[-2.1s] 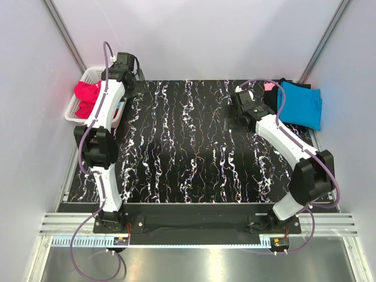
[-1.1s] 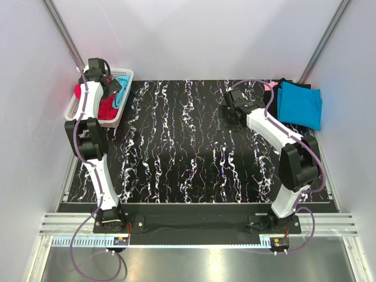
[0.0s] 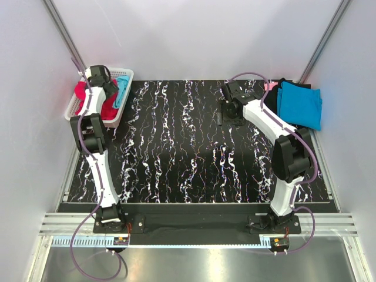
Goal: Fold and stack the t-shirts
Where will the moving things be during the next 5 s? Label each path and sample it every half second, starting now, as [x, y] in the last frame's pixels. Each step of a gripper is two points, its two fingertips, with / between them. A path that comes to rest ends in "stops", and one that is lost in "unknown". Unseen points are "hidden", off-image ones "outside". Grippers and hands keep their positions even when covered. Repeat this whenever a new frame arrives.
bright pink-red t-shirt: [98, 99] [100, 97] [128, 76] [171, 130] [185, 168] stops
robot's left gripper: [105, 100]/[114, 92] [111, 96]/[111, 96] [137, 64]/[137, 64] [146, 89]/[162, 93] [137, 101]/[159, 99] [176, 136]/[196, 138] [191, 155]/[210, 158] [200, 150]/[207, 151] [198, 151]/[198, 151] [183, 129]/[183, 129] [180, 103]/[180, 103]
robot's right gripper: [222, 125]/[235, 125] [222, 126]/[235, 126] [241, 117]/[253, 120] [253, 115]/[266, 119] [243, 123]/[255, 128] [237, 140]/[249, 144] [234, 152]/[246, 156] [236, 157]/[248, 161] [236, 157]/[248, 162] [232, 160]/[244, 164] [228, 160]/[239, 163]

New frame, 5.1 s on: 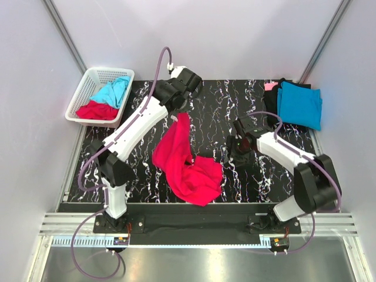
bright pink-red t-shirt: [185, 165] [184, 164] [183, 166] [192, 160] [202, 156] [207, 155] [207, 156] [207, 156] [207, 156] [204, 156] [201, 157]
robot's left gripper: [180, 108]/[180, 108] [156, 110]/[156, 110] [152, 118]/[152, 118] [146, 118]/[146, 118] [145, 122]/[145, 122] [143, 136]/[143, 136] [141, 141]/[141, 141] [145, 142]/[145, 142] [146, 142]/[146, 142] [148, 142]/[148, 142] [124, 165]/[141, 152]
robot's right gripper: [224, 162]/[235, 165] [214, 159]/[223, 160] [209, 163]/[209, 163] [224, 151]/[224, 151] [258, 135]/[258, 135] [258, 141]/[265, 143] [250, 143]/[257, 145] [256, 141]/[261, 144] [254, 146]/[259, 149] [256, 142]/[261, 145] [254, 147]/[258, 150]

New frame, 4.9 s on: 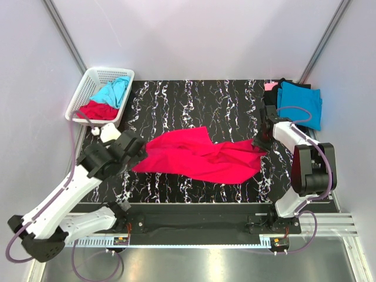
bright pink-red t-shirt: [201, 157] [200, 157] [200, 157] [200, 157] [200, 157] [200, 158] [200, 158] [199, 159] [196, 168] [194, 173] [194, 173]
robot's left gripper: [127, 164]/[143, 153] [146, 150]/[165, 144] [165, 140]/[179, 135] [167, 154]/[167, 154] [169, 183]/[169, 183] [160, 185]/[169, 183] [144, 170]/[156, 164] [147, 173]/[157, 165] [149, 165]/[159, 158] [168, 171]/[176, 168] [176, 178]/[184, 177]
robot's right gripper: [254, 149]/[258, 151] [243, 147]/[247, 149] [234, 144]/[239, 146] [230, 147]/[235, 148] [225, 144]/[230, 145] [207, 145]/[214, 145] [190, 153]/[198, 152] [184, 161]/[184, 161] [192, 190]/[195, 189] [208, 192]/[213, 191] [213, 187]/[219, 187]

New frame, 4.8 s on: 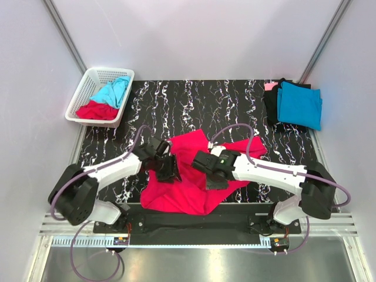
bright pink-red t-shirt: [194, 173] [194, 173] [194, 173] [194, 173] [194, 173] [194, 171] [185, 163] [178, 162] stops
robot's left gripper: [174, 182]/[181, 180] [183, 171]/[187, 170] [178, 173]/[186, 172] [180, 175]/[186, 174] [185, 177]/[186, 177] [173, 167]/[173, 167] [125, 148]/[125, 148] [101, 142]/[101, 142] [107, 145]/[107, 145] [112, 148]/[112, 148] [112, 149]/[112, 149]
robot's right gripper: [211, 188]/[217, 188] [216, 189]/[222, 189] [217, 188]/[223, 188] [218, 188]/[224, 188] [219, 187]/[225, 187] [231, 178]/[238, 180] [240, 173]/[247, 176] [235, 163]/[242, 166] [241, 182]/[245, 183] [236, 183]/[240, 184] [232, 178]/[236, 179]

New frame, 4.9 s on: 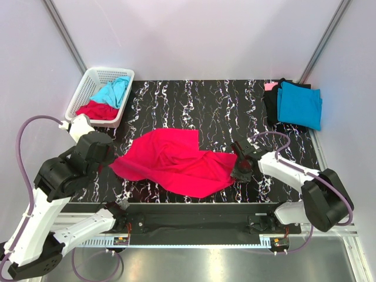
bright pink-red t-shirt: [176, 163] [176, 163] [174, 163] [174, 158] [181, 160] [191, 162] [191, 136] [182, 135] [186, 149] [184, 151] [178, 148]
robot's left gripper: [112, 149]/[112, 149] [111, 149]/[111, 149] [110, 149]/[110, 149] [103, 148]/[103, 148] [88, 138]/[88, 138] [110, 116]/[110, 116] [108, 90]/[108, 90] [73, 103]/[73, 103] [79, 86]/[79, 86] [98, 74]/[98, 74] [64, 115]/[64, 115]
robot's right gripper: [232, 178]/[236, 180] [231, 179]/[234, 180] [230, 180]/[230, 180] [253, 153]/[253, 153] [279, 146]/[279, 146] [271, 126]/[271, 126] [269, 95]/[269, 95] [308, 105]/[308, 105] [283, 101]/[283, 101] [278, 95]/[278, 95] [301, 114]/[301, 114]

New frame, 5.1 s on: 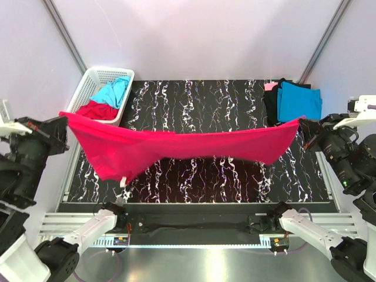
bright pink-red t-shirt: [176, 147] [197, 149] [214, 128] [217, 123] [217, 123] [217, 123] [217, 124] [213, 128] [204, 137] [198, 141] [198, 141]
robot's left gripper: [66, 113]/[66, 113] [139, 77]/[139, 77] [126, 89]/[141, 84] [143, 91]/[161, 87] [150, 139]/[167, 132] [169, 144]/[186, 138] [156, 147]/[173, 142] [153, 152]/[171, 147] [140, 171]/[157, 162] [123, 169]/[140, 160] [134, 146]/[153, 138]
robot's right gripper: [301, 116]/[301, 116] [262, 96]/[262, 96] [259, 81]/[265, 82] [256, 95]/[268, 98] [249, 129]/[260, 133] [243, 143]/[253, 146] [238, 145]/[248, 148] [232, 151]/[242, 154] [227, 160]/[238, 162] [220, 166]/[229, 168] [222, 132]/[235, 134]

